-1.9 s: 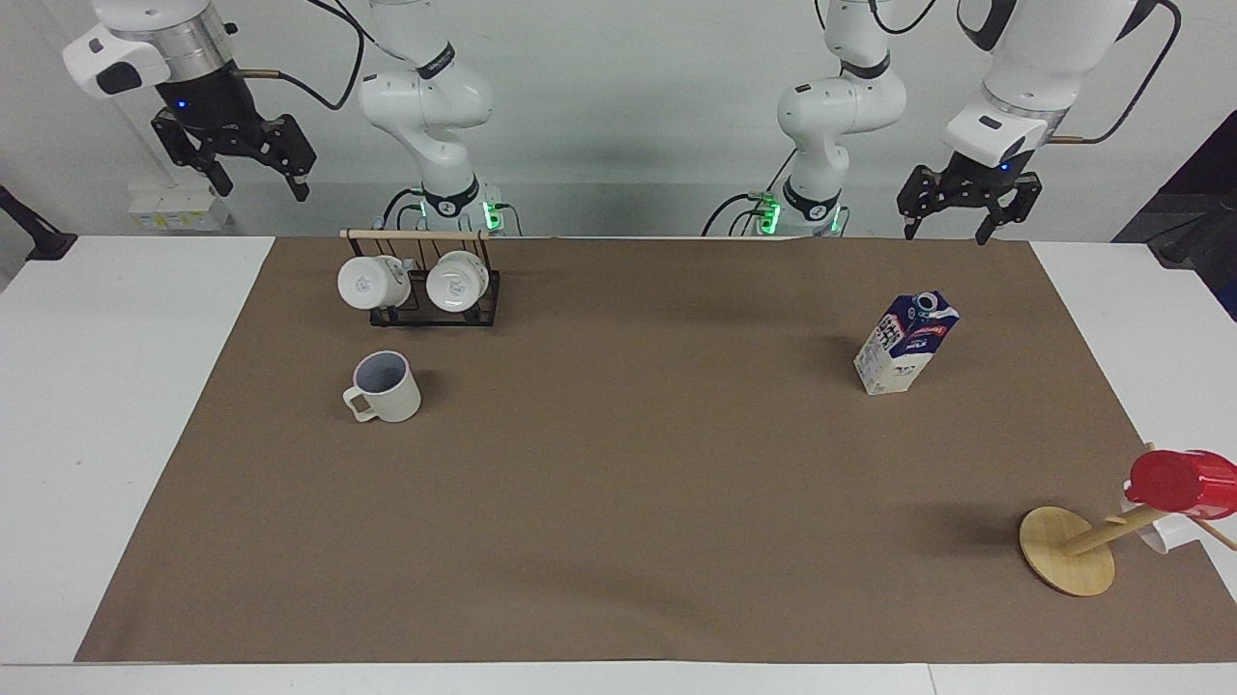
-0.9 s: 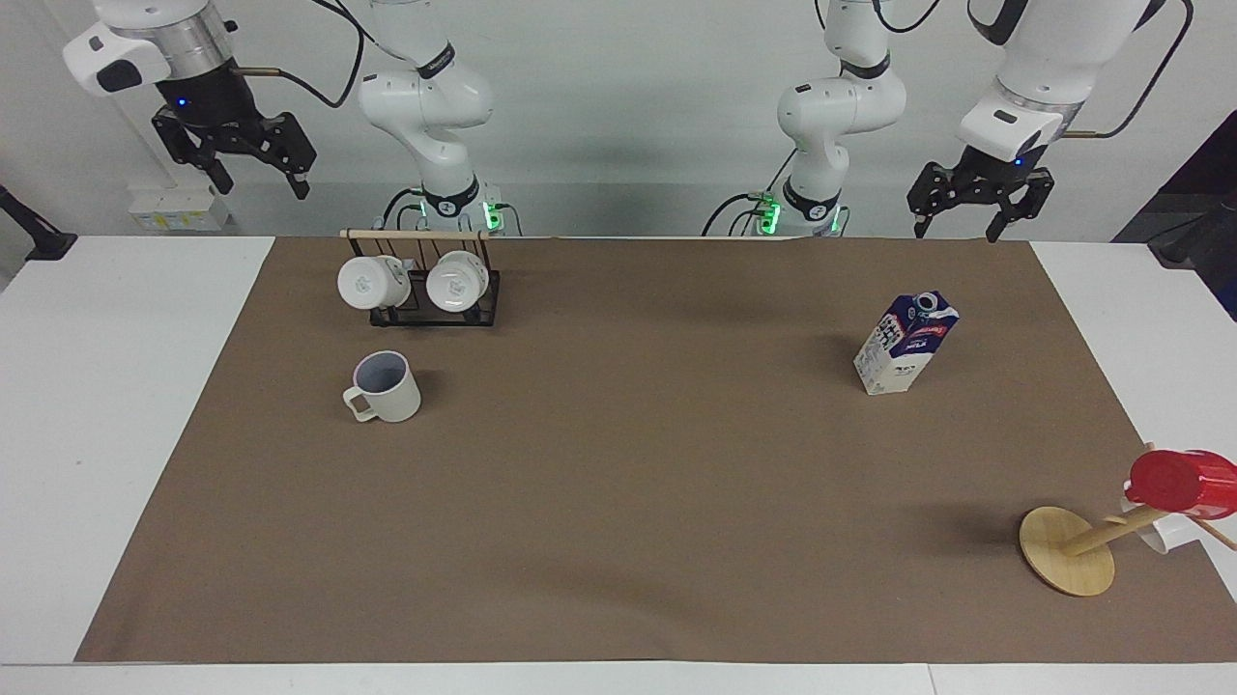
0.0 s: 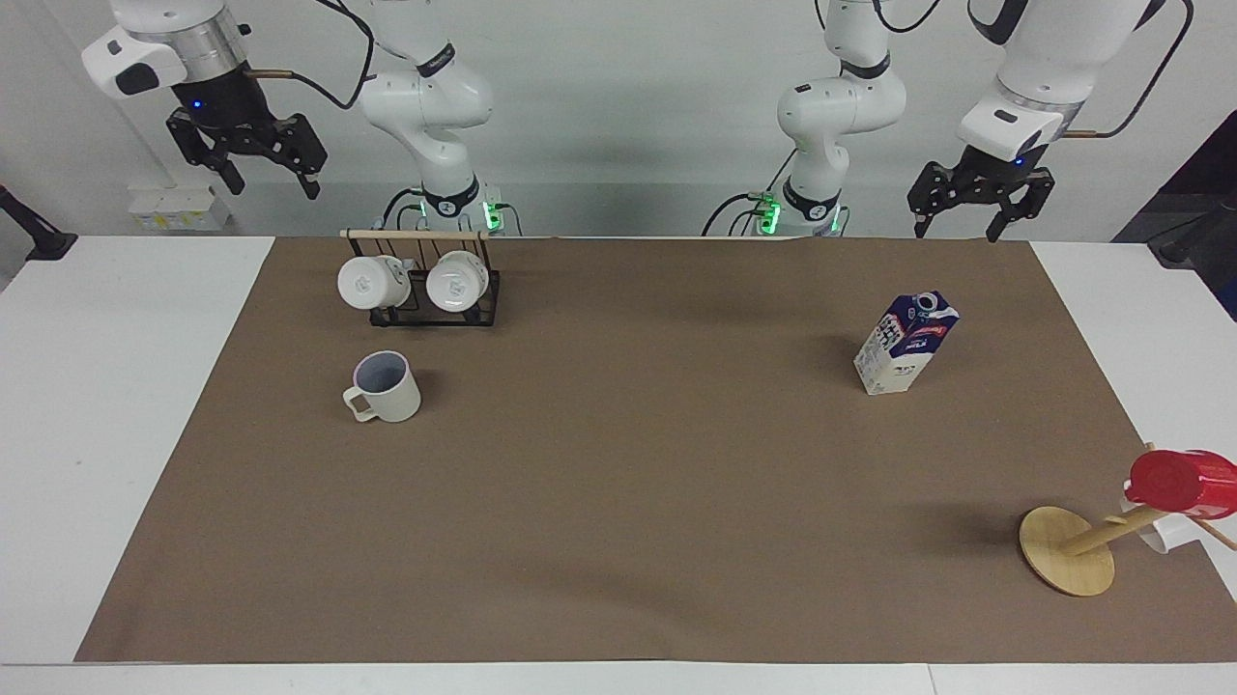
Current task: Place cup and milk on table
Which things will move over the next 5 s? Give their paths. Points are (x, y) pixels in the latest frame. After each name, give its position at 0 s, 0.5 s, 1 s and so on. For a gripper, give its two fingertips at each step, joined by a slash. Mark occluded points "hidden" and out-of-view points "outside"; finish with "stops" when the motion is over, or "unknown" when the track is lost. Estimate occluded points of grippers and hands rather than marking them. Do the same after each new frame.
white mug: (387, 386) (387, 386) (387, 386) (387, 386) (387, 386) (387, 386) (387, 386) (387, 393) (397, 396) (430, 388) (505, 373)
robot's right gripper: (240, 190)/(311, 194) (243, 192)/(313, 197) (266, 213)/(335, 217) (329, 290)/(392, 293) (371, 351)/(428, 354) (383, 380)/(437, 383) (384, 392)/(437, 393) (405, 397)/(418, 397) (408, 403)/(410, 403) (438, 391)/(441, 392) (528, 376)/(531, 378)

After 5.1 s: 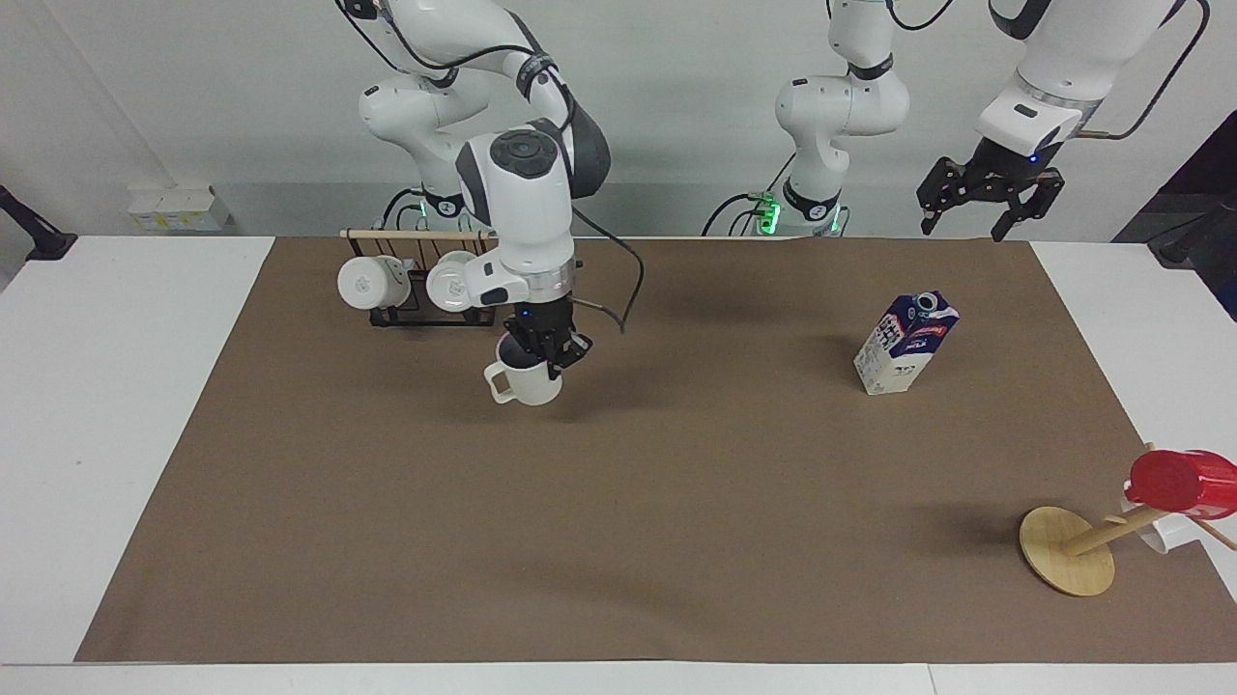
white mug: (528, 371) (581, 369) (607, 381) stops
robot's left gripper: (930, 231)/(995, 236) (930, 231)/(995, 236) (930, 231)/(995, 236) (931, 231)/(996, 236) (932, 231)/(998, 236) (931, 231)/(996, 236) (933, 234)/(998, 239) (919, 271)/(981, 276) (906, 305)/(964, 309) (895, 320)/(942, 323) (905, 324)/(929, 325)
robot's right gripper: (548, 376)/(550, 377) (605, 376)/(607, 377) (629, 389)/(631, 391) (628, 392)/(631, 394) (633, 392)/(635, 393) (613, 381)/(652, 397) (538, 342)/(595, 356) (431, 309)/(492, 320) (322, 282)/(384, 292) (263, 264)/(328, 272) (242, 206)/(311, 214)

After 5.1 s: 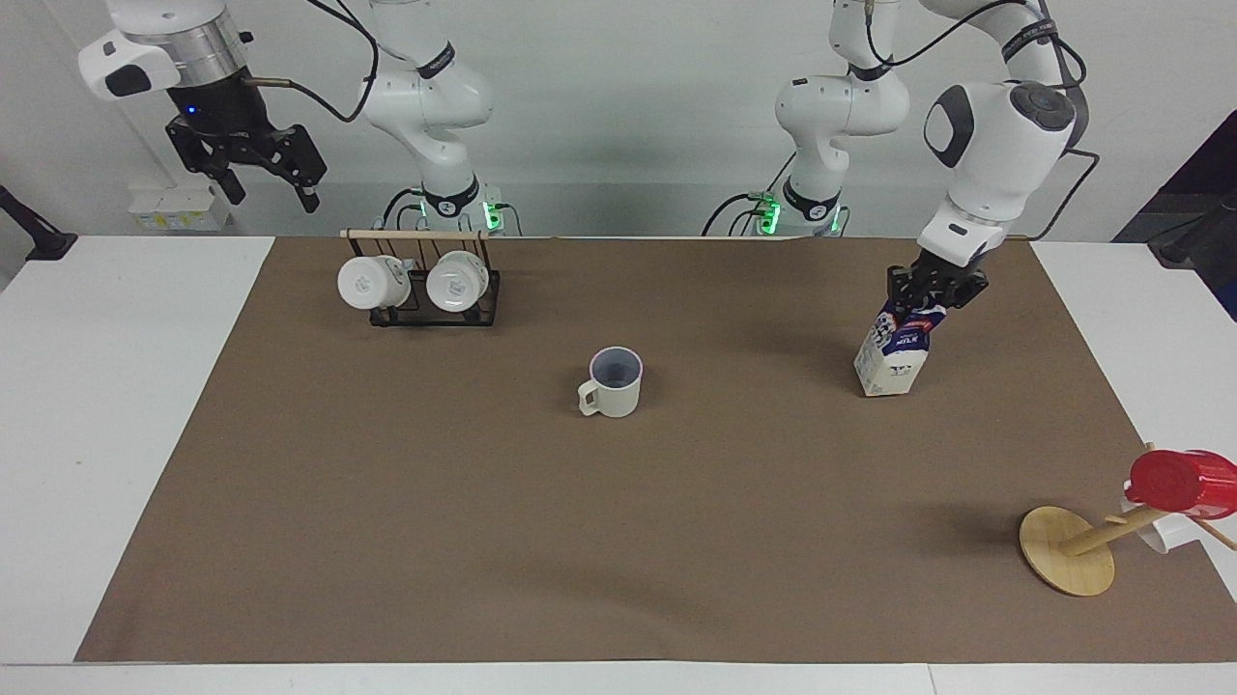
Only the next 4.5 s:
blue and white milk carton: (899, 346) (794, 350) (736, 371) (716, 376) stops
robot's left gripper: (900, 322)/(924, 322) (785, 310)/(811, 311) (712, 353)/(736, 352) (709, 355)/(733, 354) (707, 354)/(733, 353) (693, 349)/(749, 347) (735, 295)/(794, 291) (866, 262)/(930, 262) (917, 245)/(985, 247) (927, 242)/(995, 244)

